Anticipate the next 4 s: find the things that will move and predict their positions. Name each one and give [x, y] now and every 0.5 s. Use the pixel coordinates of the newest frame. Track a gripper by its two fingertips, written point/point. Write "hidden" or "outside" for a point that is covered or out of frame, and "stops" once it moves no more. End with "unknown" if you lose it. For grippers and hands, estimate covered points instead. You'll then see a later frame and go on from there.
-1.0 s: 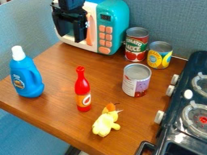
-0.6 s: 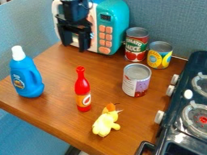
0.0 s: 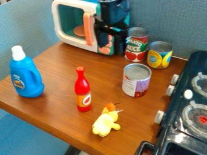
purple and white can: [136, 80] [136, 80] [136, 80] [136, 80] [136, 80] [123, 76] [102, 70] [86, 65] [82, 64]
black robot gripper: [102, 46]/[119, 54] [136, 57]/[153, 68] [140, 66]/[157, 77] [138, 73]/[156, 84] [135, 74]/[152, 86] [119, 70]/[135, 81] [93, 63]/[109, 73] [70, 58]/[86, 67] [57, 54]/[74, 63]

